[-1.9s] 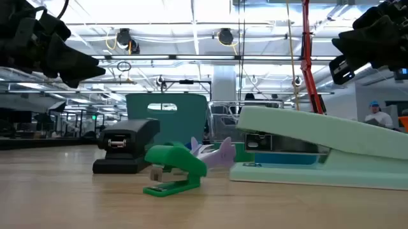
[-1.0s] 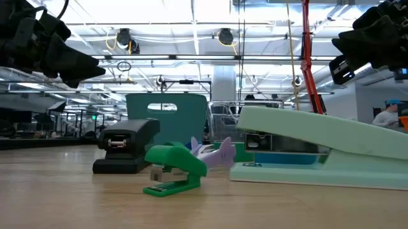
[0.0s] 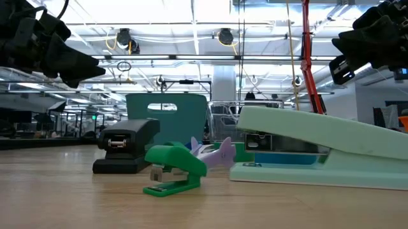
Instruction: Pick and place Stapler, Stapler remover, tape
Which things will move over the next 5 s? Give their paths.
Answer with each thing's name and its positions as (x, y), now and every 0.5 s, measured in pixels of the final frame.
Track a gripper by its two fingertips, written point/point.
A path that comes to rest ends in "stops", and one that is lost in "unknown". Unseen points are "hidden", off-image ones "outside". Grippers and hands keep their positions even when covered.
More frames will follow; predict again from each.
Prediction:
robot's left gripper: (104, 71)/(97, 63) (104, 71)/(97, 63) (104, 71)/(97, 63) (106, 60)/(100, 49) (100, 22)/(89, 2) outside (157, 10)/outside (142, 55)/(168, 39) (133, 87)/(161, 76) (135, 92)/(161, 83) (145, 95)/(178, 82)
robot's right gripper: (340, 39)/(335, 44) (339, 40)/(334, 44) (336, 31)/(333, 36) (332, 18)/(328, 24) stops

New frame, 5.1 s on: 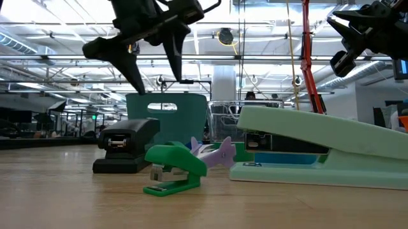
robot's left gripper: (144, 95)/(178, 82) (122, 120)/(161, 109) (137, 134)/(176, 123) (131, 155)/(172, 147) (129, 146)/(167, 140) (127, 148)/(164, 143) (116, 148)/(156, 145) (104, 152)/(148, 150) (109, 157)/(153, 155) (105, 164)/(142, 163) (113, 164)/(137, 163)

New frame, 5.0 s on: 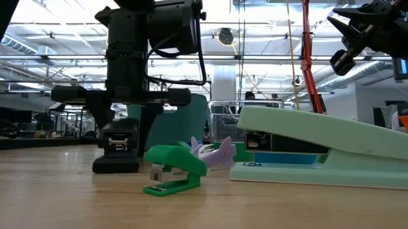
black stapler: (118, 146) (113, 146) (124, 131) (135, 113) (139, 109) (159, 64) (168, 43) (176, 36) (172, 49) (170, 74) (167, 97)
robot's left gripper: (113, 164)/(137, 163) (115, 159)/(137, 158) (131, 125)/(152, 121) (132, 114)/(151, 110) (140, 112)/(159, 107) (154, 84)/(171, 77) (160, 64)/(175, 56) (175, 48)/(185, 39) (164, 61)/(173, 55) (160, 82)/(169, 77) (166, 109)/(176, 106)
robot's right gripper: (333, 15)/(329, 21) (333, 15)/(329, 21) (333, 14)/(329, 20) (332, 15)/(329, 20) (332, 15)/(329, 20) (332, 16)/(328, 21) (329, 21)/(325, 27) (326, 28)/(322, 33) stops

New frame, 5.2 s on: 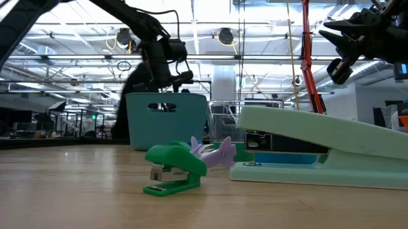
black stapler: (166, 106) (167, 121) (168, 122) (169, 120) (169, 117) (170, 116) (172, 115) stops
robot's left gripper: (166, 110)/(176, 107) (158, 116)/(168, 115) (158, 125)/(168, 126) (159, 130)/(171, 130) (161, 132)/(173, 132) (161, 131)/(181, 128) (186, 97)/(201, 90) (185, 63)/(198, 58) (198, 7)/outside (213, 13)/outside (197, 35)/(210, 18)
robot's right gripper: (323, 29)/(320, 35) (323, 29)/(320, 35) (323, 30)/(320, 35) (323, 30)/(320, 35) (323, 30)/(321, 35) (323, 30)/(320, 35) (324, 29)/(321, 35) (325, 27)/(322, 33) (335, 8)/(330, 14) (326, 9)/(322, 15) (327, 37)/(324, 43)

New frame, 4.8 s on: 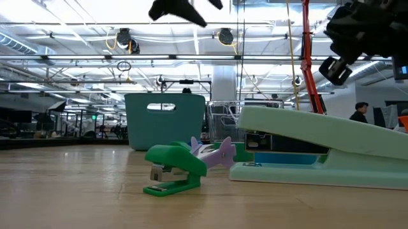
robot's left gripper: (205, 25)/(219, 9) (183, 53)/(193, 37) (149, 59)/(154, 44) (128, 63)/(129, 48) (129, 61)/(131, 46) (129, 61)/(130, 46) (120, 49)/(119, 35) (108, 55)/(102, 39) stops
robot's right gripper: (331, 27)/(327, 33) (330, 60)/(328, 65) (337, 94)/(336, 101) (336, 112)/(339, 122) (339, 100)/(341, 113) (325, 99)/(328, 110) (331, 109)/(334, 114) (334, 125)/(338, 127) (328, 131)/(334, 133) (331, 148)/(335, 149) (335, 146)/(341, 146)

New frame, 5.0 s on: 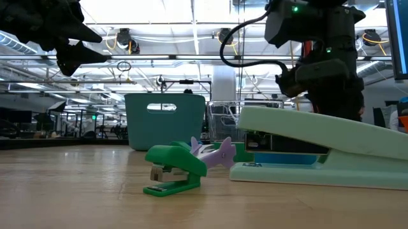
robot's right gripper: (335, 146)/(341, 146) (341, 146)/(348, 147) (350, 149)/(357, 149) (355, 150)/(363, 150) (359, 150)/(367, 150) (351, 138)/(361, 141) (349, 134)/(360, 137) (341, 133)/(359, 138) (346, 143)/(366, 147) (340, 149)/(361, 153) (346, 156)/(367, 159)

